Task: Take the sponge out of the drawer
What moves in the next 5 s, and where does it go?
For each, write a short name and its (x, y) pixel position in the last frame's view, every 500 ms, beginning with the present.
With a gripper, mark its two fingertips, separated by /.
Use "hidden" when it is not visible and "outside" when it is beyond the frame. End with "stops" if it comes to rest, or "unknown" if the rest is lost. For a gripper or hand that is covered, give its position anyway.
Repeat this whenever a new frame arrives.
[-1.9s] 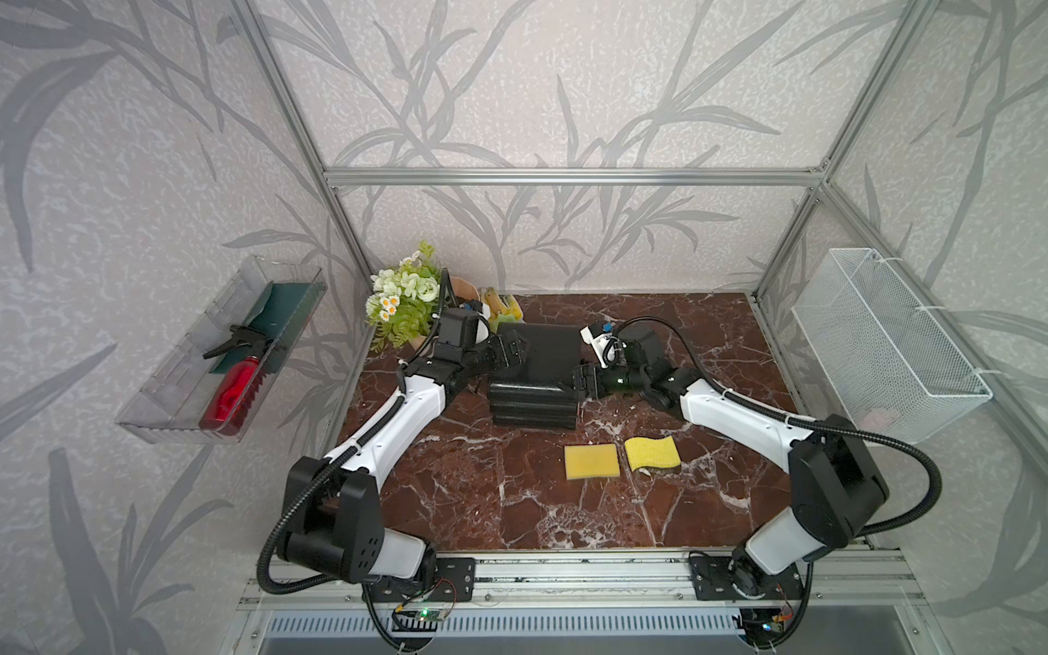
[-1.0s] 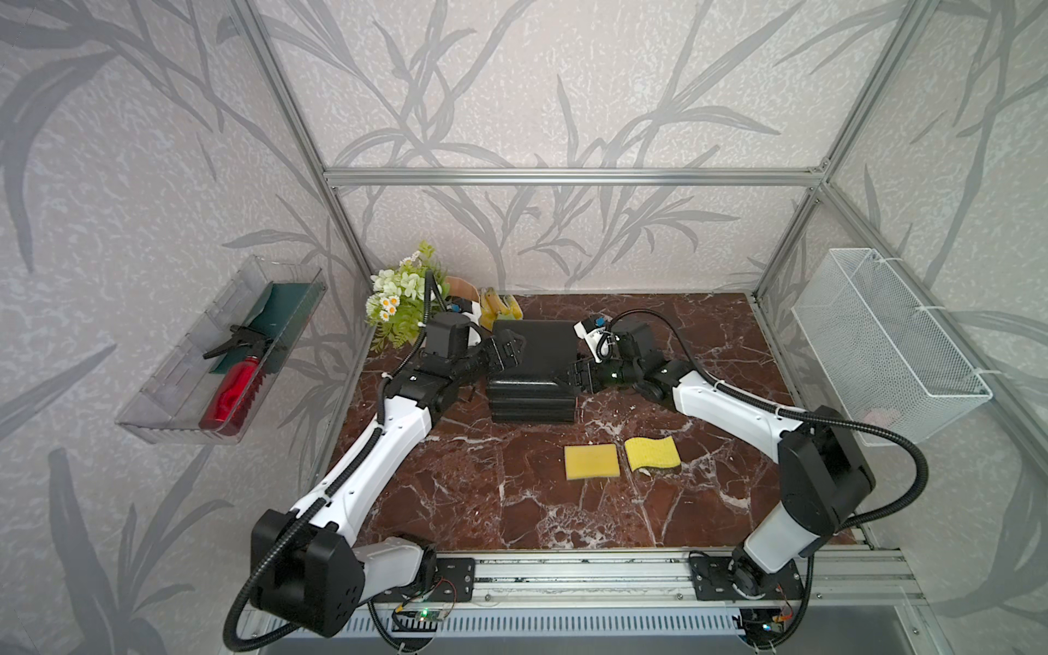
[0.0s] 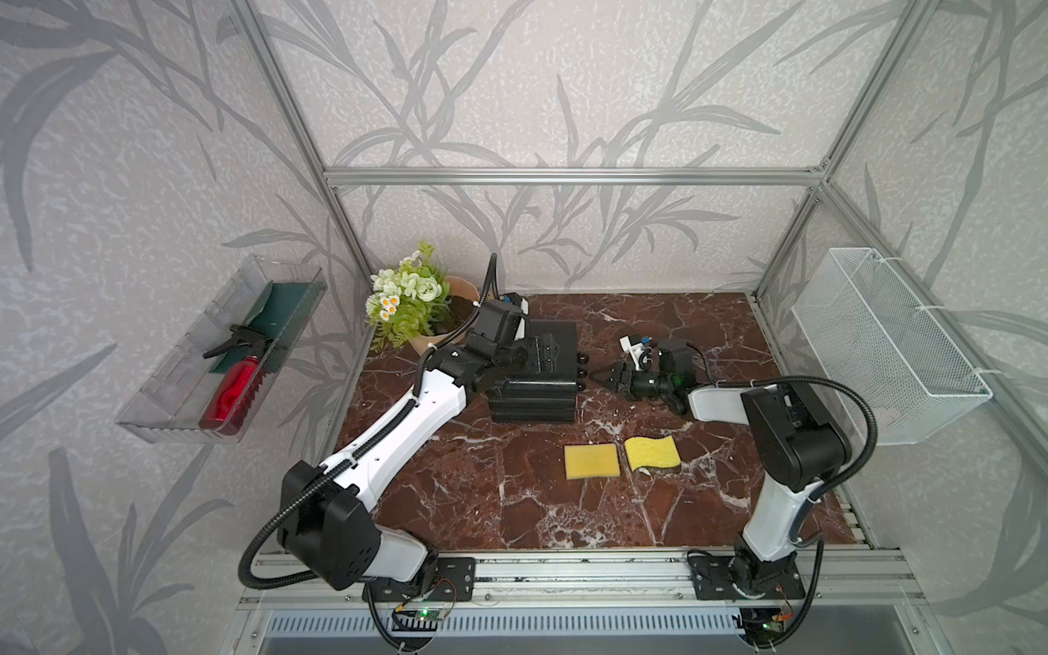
pink drawer: hidden hidden hidden (568, 375) (598, 375) (605, 377) stops
flat yellow sponge: hidden hidden hidden (568, 377) (597, 377) (608, 380) stops
right gripper: (588, 375)/(604, 386) (585, 372)/(591, 382) (583, 373)/(586, 380) (599, 373)/(603, 380) (631, 373)/(634, 380) (629, 374)/(635, 386) (608, 379)/(620, 396) (599, 380)/(611, 397) (592, 381)/(604, 397) (587, 381)/(597, 395) (591, 380)/(596, 390)

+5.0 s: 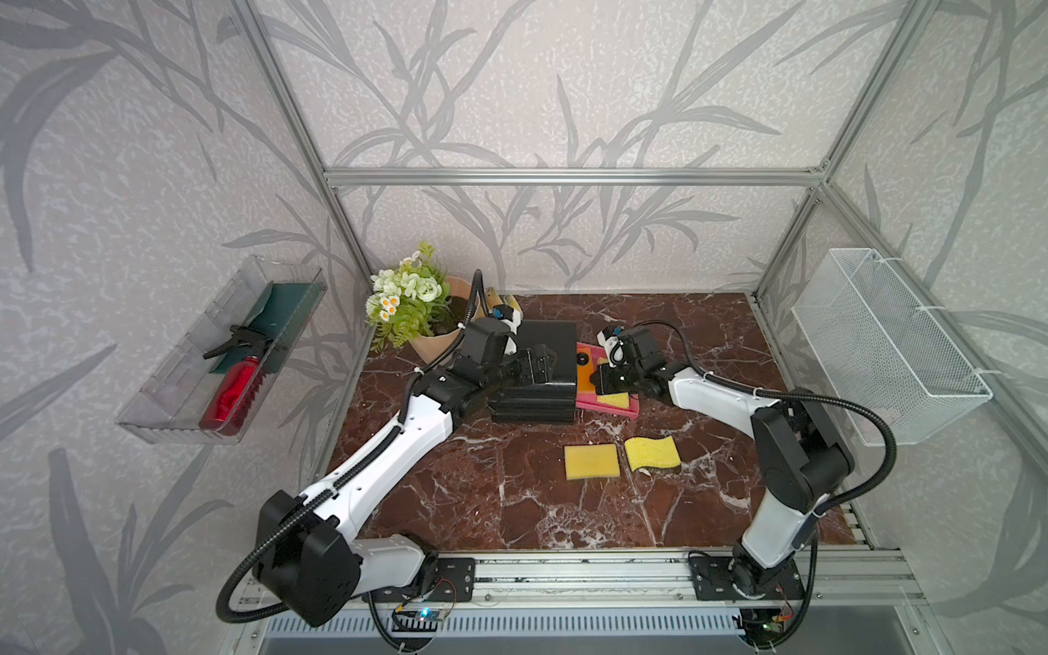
orange sponge: (588, 373) (611, 347) (617, 355) (593, 392) (589, 395) (581, 397) (558, 414) (530, 438) (528, 451) (530, 458) (534, 458)
left gripper: (555, 354)/(552, 373) (553, 352)/(550, 373) (562, 350)/(558, 372) (577, 363)/(573, 379) (579, 374)/(574, 383) (567, 376)/(564, 383) (541, 398)/(537, 406) (509, 429)/(506, 438) (509, 446)/(508, 456) (512, 454)/(512, 465) (514, 449)/(514, 468)
right gripper: (591, 380)/(596, 390) (624, 354)/(627, 365) (632, 360)/(637, 368) (607, 388)/(614, 395) (602, 389)/(610, 397) (598, 382)/(617, 400) (602, 381)/(622, 403) (609, 382)/(627, 406) stops

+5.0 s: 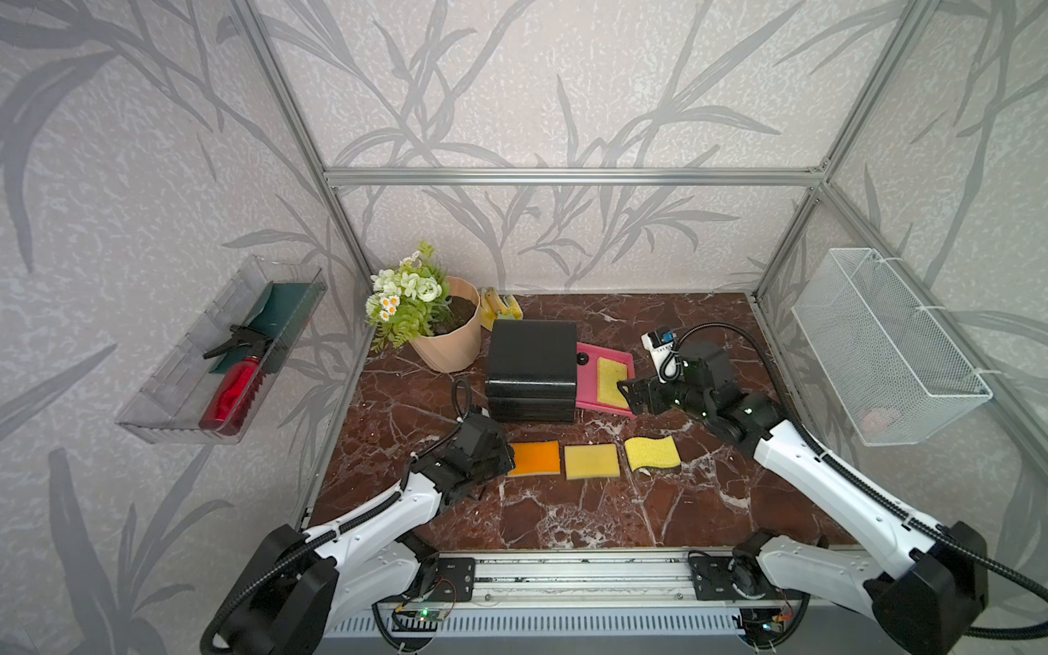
flat yellow sponge: (612, 383) (612, 383) (612, 383) (612, 383) (611, 380) (606, 375) (604, 380) (602, 384) (598, 389) (592, 393) (589, 398)
left gripper: (514, 449)/(514, 468) (509, 437)/(511, 457) (527, 368)/(527, 393) (541, 352)/(541, 371) (539, 352)/(539, 372) (539, 354)/(539, 373) (551, 356)/(550, 375) (563, 358)/(562, 377) (585, 368)/(579, 382) (585, 376)/(580, 387) (577, 386)/(573, 394)
right gripper: (617, 383)/(634, 411) (619, 383)/(634, 411) (617, 382)/(630, 404) (590, 385)/(603, 403) (589, 386)/(599, 401) (593, 385)/(599, 395) (599, 389)/(605, 398) (605, 393)/(612, 401) (605, 398)/(612, 405) (600, 400)/(609, 408) (599, 404)/(622, 418)

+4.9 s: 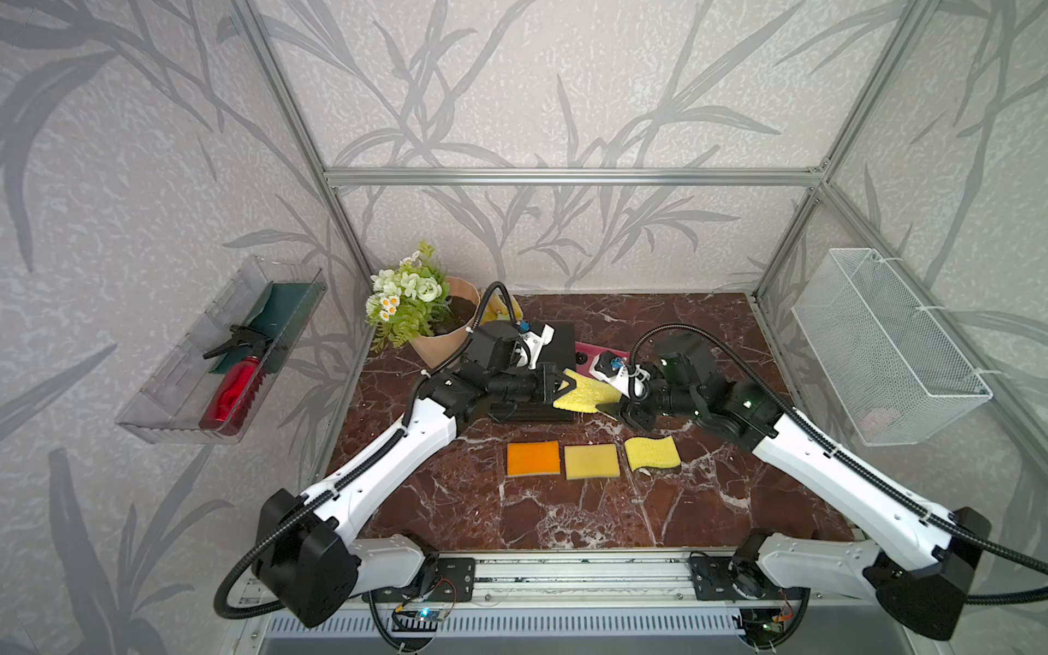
flat yellow sponge: (588, 393) (594, 427) (639, 478) (655, 491) (665, 503) stops
left gripper: (576, 382)/(573, 390) (580, 413)/(575, 421) (621, 465)/(618, 474) (641, 484)/(639, 493) (653, 498)/(651, 508) (651, 498)/(649, 508) (652, 495)/(650, 510) (656, 492)/(654, 511) (664, 487)/(663, 511) (669, 464)/(665, 493) (611, 417)/(608, 444)
right gripper: (596, 406)/(619, 418) (617, 391)/(642, 424) (637, 406)/(660, 447) (652, 408)/(674, 453) (662, 409)/(683, 457) (663, 409)/(683, 457) (663, 409)/(683, 457) (663, 409)/(683, 457) (663, 408)/(683, 454) (665, 392)/(678, 429) (654, 394)/(665, 423)

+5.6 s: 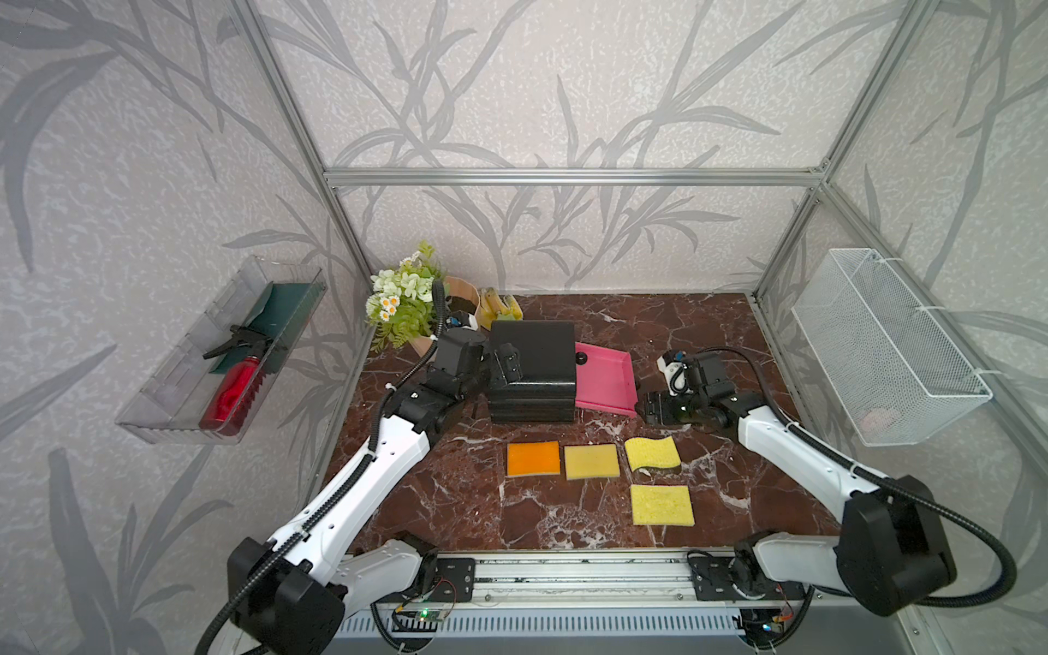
pink drawer: (604, 380) (604, 380) (604, 380) (603, 378) (603, 378) (603, 378) (601, 377) (599, 377) (586, 375) (570, 378) (568, 378)
right gripper: (637, 403)/(647, 424) (627, 401)/(639, 418) (621, 398)/(632, 413) (619, 386)/(629, 402) (611, 380)/(623, 398) (619, 388)/(630, 405) (623, 390)/(632, 407) (626, 390)/(633, 408) (614, 387)/(621, 405) (593, 385)/(601, 404) (601, 383)/(609, 403)

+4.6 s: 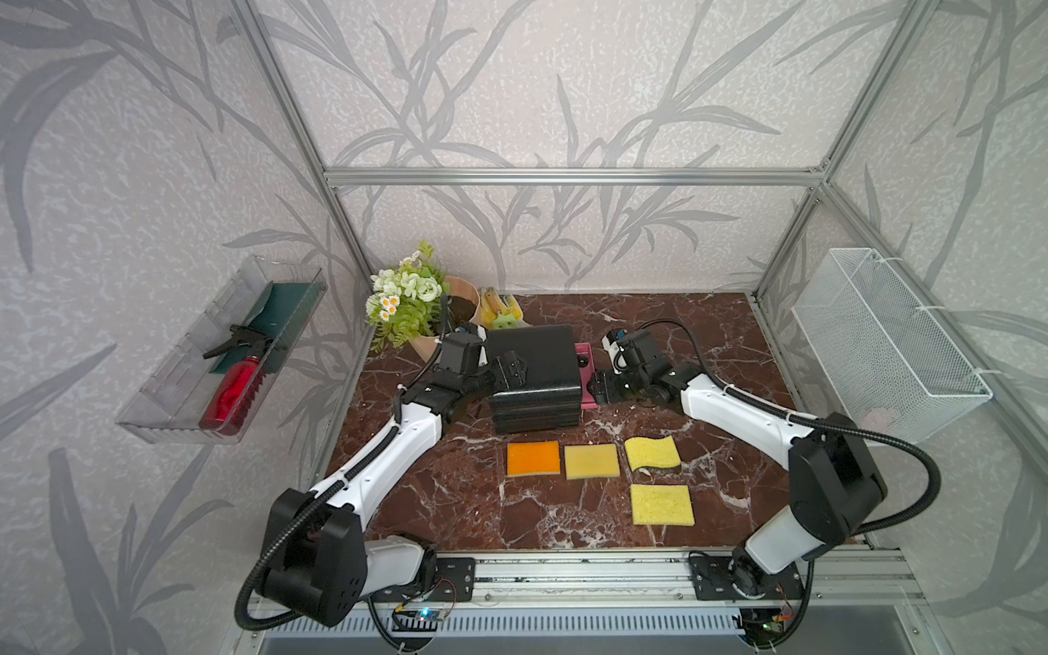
left gripper: (521, 357)/(524, 382) (522, 356)/(526, 379) (522, 351)/(526, 374) (523, 347)/(526, 370) (526, 342)/(526, 364) (530, 336)/(525, 356) (534, 336)/(527, 357) (538, 336)/(530, 357) stops

